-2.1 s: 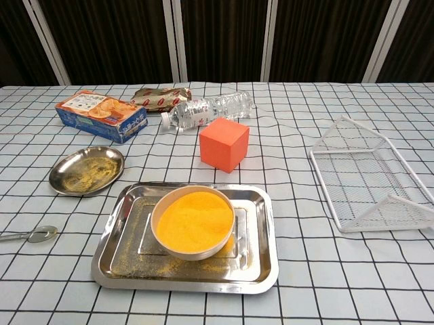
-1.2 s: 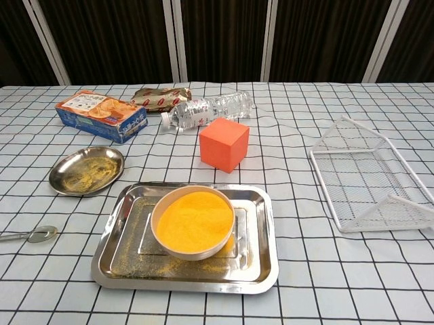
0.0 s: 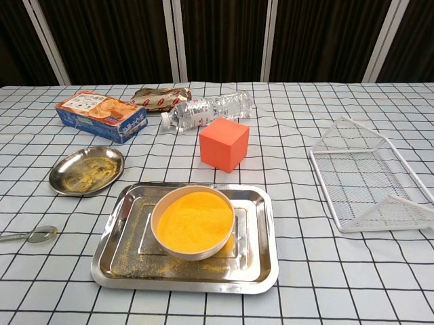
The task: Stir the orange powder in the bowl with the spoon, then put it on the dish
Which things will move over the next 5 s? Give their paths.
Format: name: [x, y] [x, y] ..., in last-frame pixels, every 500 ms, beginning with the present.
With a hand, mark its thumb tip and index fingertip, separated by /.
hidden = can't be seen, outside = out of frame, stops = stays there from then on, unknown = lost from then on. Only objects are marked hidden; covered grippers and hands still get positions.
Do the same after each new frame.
clear plastic spoon: [27, 236] [27, 236] [27, 236] [27, 236] [28, 237] [26, 241] [30, 226] [71, 200] [127, 184] [169, 199] [176, 202]
silver robot hand: outside outside [0, 249]/[3, 233] [0, 249]/[3, 235] [0, 247]/[3, 236] [0, 247]/[3, 238] [6, 229]/[12, 220] [48, 201]/[55, 192] [104, 184]/[110, 175] [142, 199]/[150, 186] [143, 210]/[159, 179]

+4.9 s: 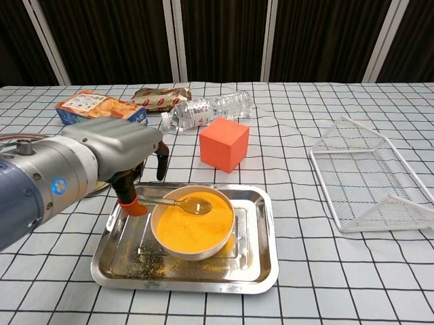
clear plastic spoon: [176, 202] [176, 202] [176, 202] [176, 202] [176, 202] [176, 205] [179, 201] [185, 171] [200, 167] [203, 174] [191, 176]
silver robot hand: [144, 211]/[161, 179] [142, 206]/[154, 182] [146, 204]/[155, 190] [151, 207]/[159, 194] [153, 206]/[159, 194] [154, 204]/[159, 196] [158, 195]/[163, 190] [165, 158]/[174, 151] [187, 149]/[196, 144] [196, 154]/[205, 150] [184, 157]/[194, 153]

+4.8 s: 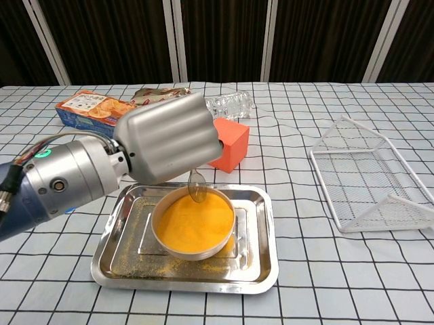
clear plastic spoon: [194, 173] [187, 181] [196, 190] [200, 191] [182, 176] [189, 182] [195, 192] [180, 199] [205, 192] [211, 186] [209, 183]
silver robot hand: [186, 153]/[196, 149] [180, 162]/[190, 158] [189, 170]/[199, 166] [193, 170]/[203, 166] [176, 155]/[186, 151] [183, 162]/[193, 158] [190, 171]/[200, 169] [176, 179]/[186, 176] [199, 172]/[210, 168] [206, 165]/[216, 161] [205, 163]/[215, 160]

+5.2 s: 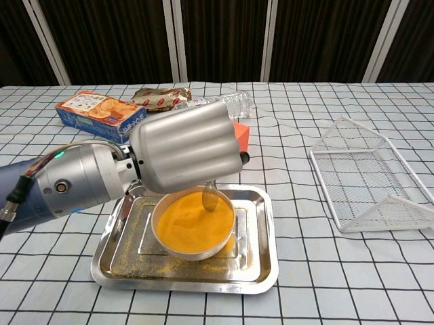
clear plastic spoon: [210, 183] [211, 192] [200, 200] [193, 186] [217, 185] [215, 193] [205, 198] [196, 189] [189, 193] [183, 205] [189, 205]
silver robot hand: [205, 164]/[216, 160] [206, 173]/[216, 170] [193, 181]/[203, 179] [188, 164]/[198, 161] [211, 165]/[221, 162] [208, 174]/[218, 171] [197, 180]/[207, 177] [189, 168]/[200, 165] [184, 170]/[194, 167] [180, 182]/[190, 179] [186, 185]/[196, 182]

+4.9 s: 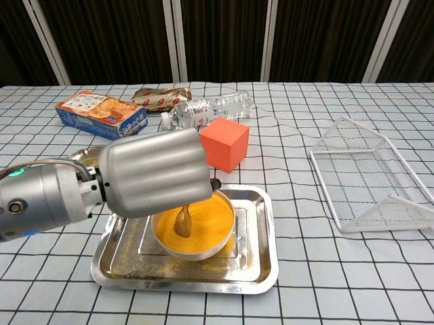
clear plastic spoon: [184, 209] [206, 190] [203, 185] [197, 183] [189, 187] [144, 125] [64, 131] [77, 155] [72, 155] [67, 167] [65, 172]
silver robot hand: [182, 189]/[192, 186] [201, 169]/[212, 165] [199, 162]/[209, 159] [193, 160]/[203, 156] [185, 165]/[195, 161] [135, 103]/[145, 99] [53, 116]/[62, 110] [66, 142]/[74, 136] [48, 150]/[63, 131] [35, 143]/[57, 107] outside

